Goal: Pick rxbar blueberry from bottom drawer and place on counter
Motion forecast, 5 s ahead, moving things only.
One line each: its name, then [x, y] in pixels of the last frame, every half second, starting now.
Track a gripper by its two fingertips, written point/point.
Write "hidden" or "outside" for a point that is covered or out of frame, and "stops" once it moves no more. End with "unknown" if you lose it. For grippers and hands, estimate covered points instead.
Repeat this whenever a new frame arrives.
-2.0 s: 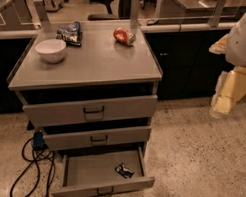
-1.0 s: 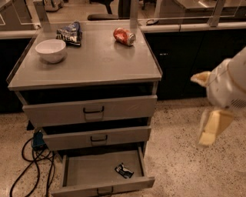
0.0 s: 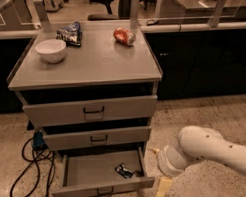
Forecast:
robot gripper: [150, 149]/[158, 195] [145, 151]/[150, 195] [141, 152]/[142, 195] [140, 154]/[139, 195] [142, 154]/[140, 195] [141, 154]/[139, 192] [136, 154]/[136, 189] [137, 151]/[135, 185] [138, 154]/[134, 187] [140, 157]/[132, 189] [138, 158]/[131, 189]

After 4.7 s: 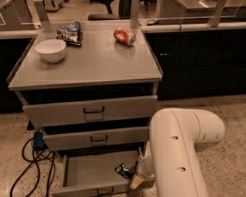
robot gripper: [140, 157]/[132, 188] [136, 158]/[130, 190] [129, 156]/[125, 188] [123, 152]/[119, 184] [122, 149]/[118, 180] [121, 148]/[117, 179] [121, 147]/[117, 178] [122, 149]/[117, 178] [125, 152]/[119, 179] [126, 154]/[121, 180] [126, 157]/[121, 182]

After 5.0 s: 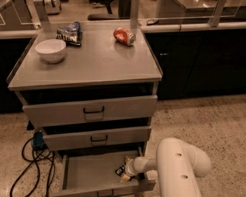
robot gripper: [126, 157]/[121, 182] [125, 159]/[121, 179] [124, 161]/[120, 176] [123, 161]/[119, 171] [121, 157]/[118, 165] [120, 153]/[116, 159] [117, 149]/[114, 154] [116, 146]/[112, 150] [117, 145]/[114, 149] [116, 145]/[112, 149] [110, 145]/[106, 149]

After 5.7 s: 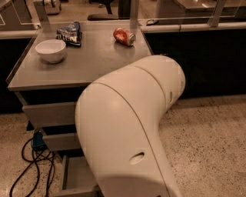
dark blue snack bar: hidden hidden hidden hidden [99, 143] [125, 136] [141, 131] [147, 129] [143, 126] [113, 113] [103, 109]
robot gripper: [102, 145]/[98, 148] [96, 145]/[91, 147] [89, 144]/[85, 146] [88, 143]/[83, 145] [95, 140]/[91, 142] [121, 132]/[117, 135] [136, 127]/[132, 130] [142, 125]/[138, 127] [139, 122]/[135, 125] [106, 110]/[103, 114] [96, 106]/[93, 110]

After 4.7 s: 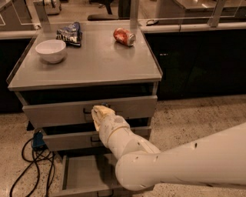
dark blue snack bar: [103, 109] [103, 105] [103, 95] [104, 89] [96, 81] [86, 73] [82, 69] [72, 63] hidden hidden hidden
robot gripper: [96, 106]/[92, 110] [96, 103]/[93, 107] [96, 92]/[93, 97] [96, 85]/[94, 90] [88, 78]/[86, 83] [78, 71]/[77, 76] [73, 67]/[72, 72] [62, 61]/[62, 67] [48, 38]/[48, 45] [56, 20]/[57, 26] [70, 18]/[70, 25]

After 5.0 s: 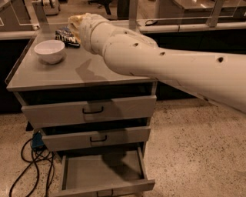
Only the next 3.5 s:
robot gripper: [70, 18]/[70, 25] [102, 21]/[101, 27] [106, 35]/[105, 41] [104, 46]/[103, 52] [102, 50]/[101, 56] [101, 53]/[99, 59] stops

